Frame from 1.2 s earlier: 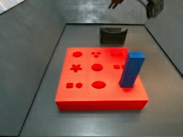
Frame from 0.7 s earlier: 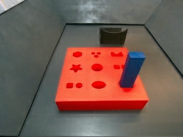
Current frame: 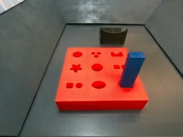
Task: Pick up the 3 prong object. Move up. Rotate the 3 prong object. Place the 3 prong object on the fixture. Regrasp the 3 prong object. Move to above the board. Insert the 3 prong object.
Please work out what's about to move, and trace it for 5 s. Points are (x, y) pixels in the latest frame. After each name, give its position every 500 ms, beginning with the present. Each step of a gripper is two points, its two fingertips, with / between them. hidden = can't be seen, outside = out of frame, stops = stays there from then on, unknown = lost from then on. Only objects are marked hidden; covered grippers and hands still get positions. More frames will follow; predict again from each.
brown three-prong object: hidden hidden hidden (92, 1) (89, 5) (92, 15) (94, 25) (96, 32) (96, 35) (96, 38) (101, 38)
gripper: outside outside outside outside outside (102, 12)/(89, 11) (103, 29)/(91, 26) (103, 34)/(93, 30) (104, 38)/(96, 34) (100, 40)/(93, 35) (106, 41)/(99, 36)

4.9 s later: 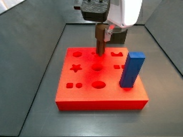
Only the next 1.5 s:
brown three-prong object: (102, 38) (97, 40) stops
gripper: (106, 40)/(100, 36) (102, 42)/(96, 37) (100, 42)/(93, 38) (102, 41)/(94, 37)

